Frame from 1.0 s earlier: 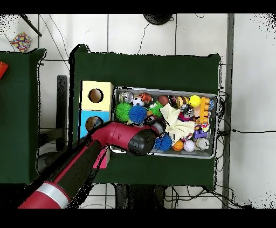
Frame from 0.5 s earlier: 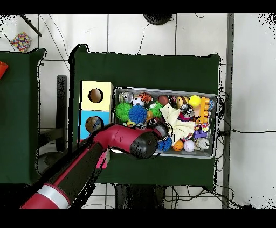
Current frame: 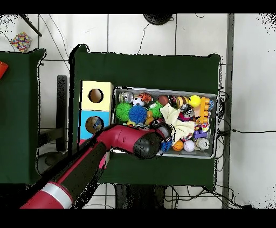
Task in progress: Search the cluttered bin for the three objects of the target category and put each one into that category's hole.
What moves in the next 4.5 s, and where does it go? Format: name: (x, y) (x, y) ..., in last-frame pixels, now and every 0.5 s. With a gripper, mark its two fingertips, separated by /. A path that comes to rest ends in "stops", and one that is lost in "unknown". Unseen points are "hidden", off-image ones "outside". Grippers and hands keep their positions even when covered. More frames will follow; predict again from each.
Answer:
gripper: (169, 128)/(164, 121) (177, 132)/(172, 125) (174, 140)/(170, 132) (169, 144)/(165, 137) (159, 143)/(154, 136) (155, 142)/(150, 135) (159, 141)/(155, 134) (165, 139)/(161, 132) (177, 136)/(173, 129) (192, 140)/(189, 133)

